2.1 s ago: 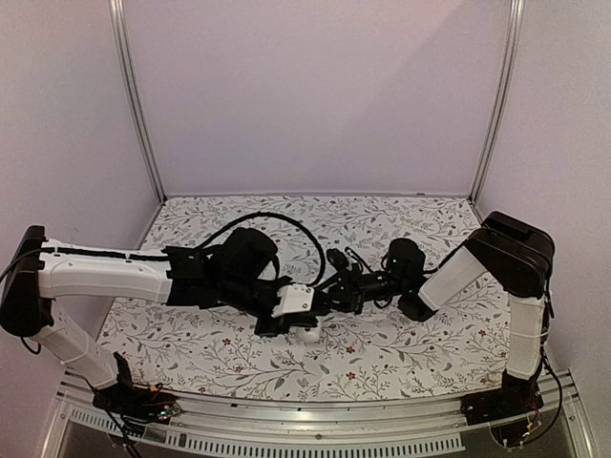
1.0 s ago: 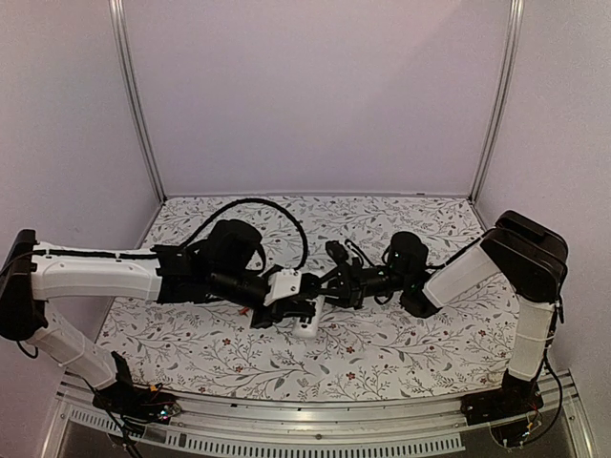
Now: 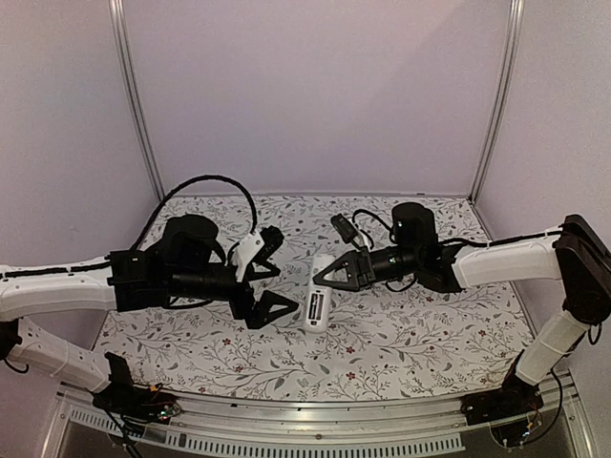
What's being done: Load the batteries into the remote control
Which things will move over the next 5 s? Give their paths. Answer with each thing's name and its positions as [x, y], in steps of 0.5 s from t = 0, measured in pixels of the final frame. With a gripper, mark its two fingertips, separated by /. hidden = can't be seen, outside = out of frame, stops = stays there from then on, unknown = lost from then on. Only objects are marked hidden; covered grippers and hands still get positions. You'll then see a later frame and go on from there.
white remote control: [319, 294] [321, 296] [322, 295] [326, 289] [344, 287] [350, 290] [350, 292] [350, 290] [340, 276] [332, 263] [329, 255]
red battery: hidden [246, 308] [246, 308] [246, 308] [246, 308] [246, 308] [246, 308] [251, 304] [290, 278] [320, 258] [328, 254]
dark battery: [313, 306] [315, 309] [316, 308] [319, 302] [336, 299] [342, 301] [343, 303] [342, 301] [332, 287] [323, 274] [319, 268]
robot's left gripper: [279, 274]/[297, 307] [302, 291]/[313, 306] [311, 300]/[319, 311] [304, 291]/[317, 305] [239, 270]/[256, 279] [241, 292]/[252, 299] [247, 300]/[255, 307] [252, 309]/[254, 310] [288, 254]/[289, 255] [328, 252]/[330, 253] [330, 251]/[332, 252]
robot's right gripper: [315, 282]/[316, 283] [316, 286]/[317, 287] [317, 284]/[318, 285] [320, 279]/[321, 280] [345, 273]/[347, 274] [347, 278]/[349, 280] [347, 280]/[349, 281] [348, 280]/[350, 281] [340, 265]/[342, 266] [329, 249]/[329, 251] [328, 241]/[328, 244]

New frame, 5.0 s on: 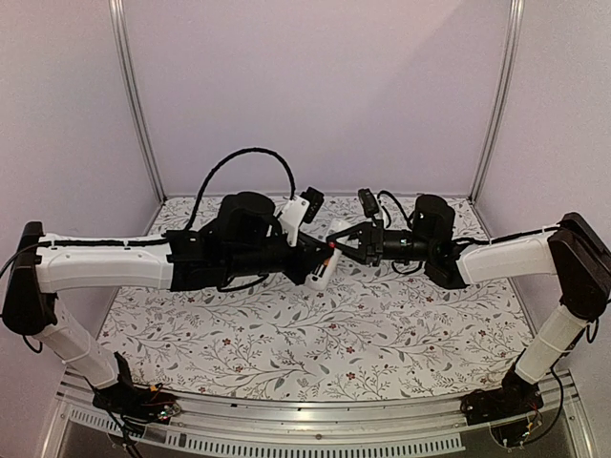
white remote control: [329, 255] [329, 254] [329, 254] [348, 259] [368, 265] [383, 267] [392, 268] stops
red battery: [328, 254] [326, 261] [323, 268] [328, 299] [333, 330] hidden hidden hidden [277, 324] stops
dark battery: [319, 268] [320, 265] [321, 261] [339, 266] [358, 271] [373, 273] [383, 274] stops
robot's left gripper: [330, 251]/[332, 252] [327, 260]/[328, 261] [324, 266]/[329, 271] [317, 266]/[327, 275] [314, 310]/[326, 326] [337, 330]/[347, 341] [333, 340]/[335, 343] [281, 328]/[281, 330] [277, 323]/[277, 326] [278, 293]/[280, 318] [239, 236]/[274, 255]
robot's right gripper: [328, 241]/[328, 244] [327, 242]/[328, 245] [328, 241]/[328, 244] [331, 241]/[332, 244] [367, 248]/[369, 251] [392, 255]/[395, 258] stops

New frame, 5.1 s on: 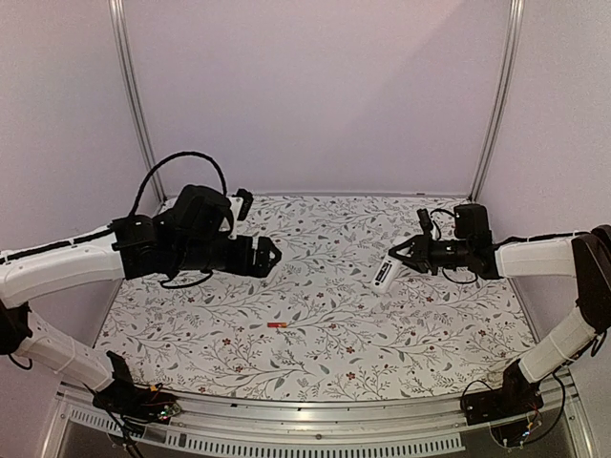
white remote control: [390, 265] [390, 264] [390, 264] [390, 263] [390, 263] [390, 263] [390, 263] [390, 264] [386, 271] [371, 277] [352, 277]
red battery: [277, 324] [277, 324] [277, 324] hidden hidden [278, 326] hidden hidden [276, 322] [282, 303] [310, 261]
dark battery: [381, 272] [382, 271] [382, 270] [382, 270] [382, 270] [382, 270] [382, 270] [382, 272] [378, 279] [363, 284] [343, 284]
robot's left gripper: [244, 251]/[281, 257] [252, 318]/[279, 302] [262, 326]/[281, 313] [271, 332]/[286, 321] [272, 332]/[285, 323] [273, 331]/[281, 326] [274, 328]/[278, 327] [272, 325]/[283, 325] [270, 317]/[280, 317] [274, 303]/[276, 303] [320, 254]/[321, 254]
robot's right gripper: [391, 253]/[394, 256] [392, 252]/[394, 255] [392, 251]/[395, 254] [392, 251]/[395, 254] [393, 251]/[395, 254] [393, 251]/[395, 254] [393, 251]/[395, 254] [392, 253]/[395, 255] [387, 259]/[389, 262] [370, 267]/[372, 270] [348, 266]/[350, 269]

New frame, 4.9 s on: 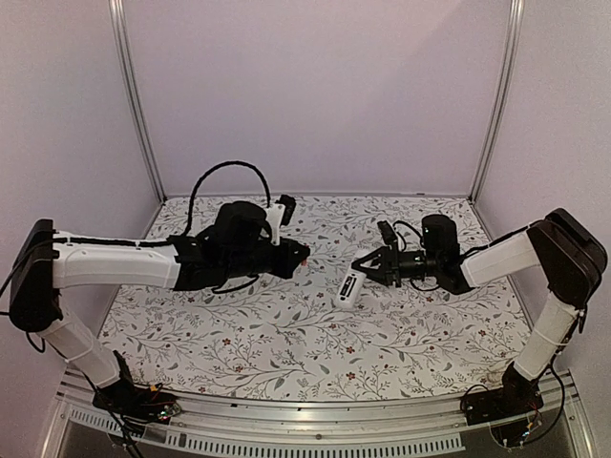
white remote control: [354, 279] [345, 273] [340, 267] [339, 265] [339, 264] [339, 264] [339, 264] [339, 250] stops
red battery: [305, 260] [326, 263] [339, 266] [339, 265] hidden [335, 271] [335, 270] [334, 255] [330, 251] [328, 258] [327, 257]
dark battery: [346, 285] [337, 280] [331, 275] [331, 272] hidden [330, 270] [330, 269] [330, 253] hidden [324, 256] hidden
robot's left gripper: [306, 252]/[308, 253] [340, 259]/[341, 260] [342, 263]/[342, 263] [340, 261]/[343, 262] [339, 260]/[344, 263] [334, 260]/[339, 262] [314, 244]/[335, 253] [293, 260]/[321, 247] [310, 277]/[332, 253] [315, 266]/[333, 240] [321, 267]/[334, 244]
robot's right gripper: [354, 267]/[355, 270] [340, 259]/[341, 262] [340, 254]/[341, 257] [340, 252]/[340, 255] [339, 251]/[340, 255] [340, 251]/[340, 255] [340, 251]/[340, 254] [342, 238]/[343, 241] [339, 233]/[340, 236] stops

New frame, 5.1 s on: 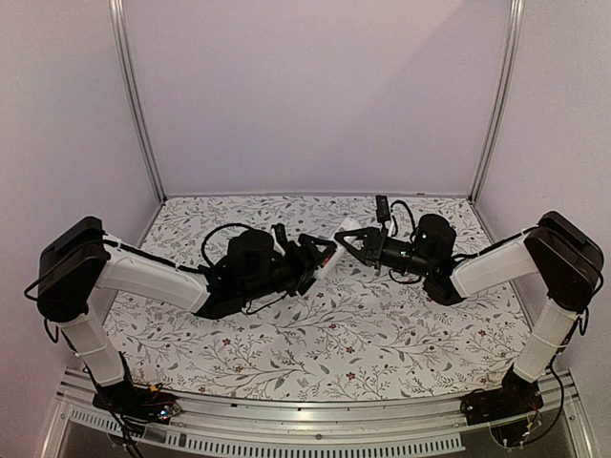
white remote control: [335, 248] [335, 248] [335, 246] [337, 242] [340, 240] [344, 253] [346, 267] [346, 271] [345, 274] [344, 276] [342, 279]
red battery: [327, 257] hidden hidden [330, 248] [333, 247] [339, 261] [341, 275] [341, 280] [340, 282] [340, 285] [337, 286]
dark battery: hidden hidden hidden [327, 246] [329, 245] [334, 259] [336, 273] [336, 278] [335, 280] [335, 283] [332, 284]
white battery cover: hidden hidden hidden hidden hidden [269, 275] [269, 275] [269, 275] [269, 275] [269, 275] [281, 281]
robot's left gripper: [322, 267]/[333, 244] [324, 263]/[333, 246] [327, 257]/[332, 245] [322, 260]/[329, 246] [308, 265]/[326, 247] [263, 236]/[295, 234] [246, 257]/[274, 264] [254, 266]/[274, 273] [258, 275]/[273, 280] [262, 276]/[270, 279] [266, 274]/[274, 278]
robot's right gripper: [337, 237]/[338, 239] [337, 237]/[338, 239] [338, 232]/[339, 235] [341, 228]/[342, 231] [343, 227]/[343, 230] [349, 237]/[350, 241] [348, 255]/[349, 258] [346, 260]/[348, 263] [346, 262]/[348, 265] stops

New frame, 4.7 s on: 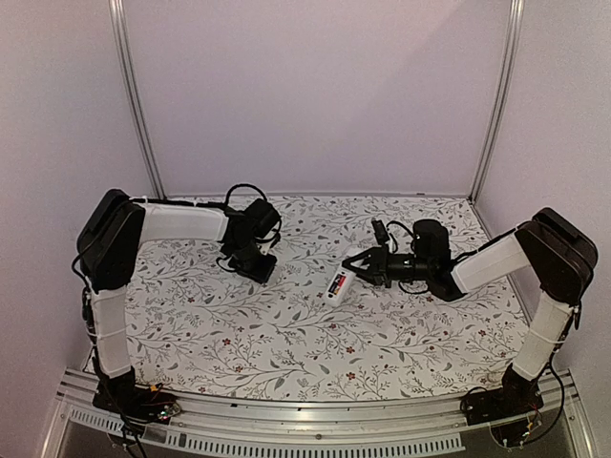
white battery cover: [268, 277] [292, 285] [323, 285] [335, 286] [337, 285] [336, 282] [337, 283] [338, 284] [338, 285] hidden [329, 287]
robot's left gripper: [259, 278]/[267, 281] [285, 279]/[293, 284] [318, 281]/[326, 288] [329, 283]/[337, 290] [324, 285]/[332, 291] [321, 283]/[330, 289] [324, 284]/[333, 290] [326, 284]/[336, 290] [321, 280]/[338, 292] [318, 270]/[345, 290] [295, 244]/[321, 275]

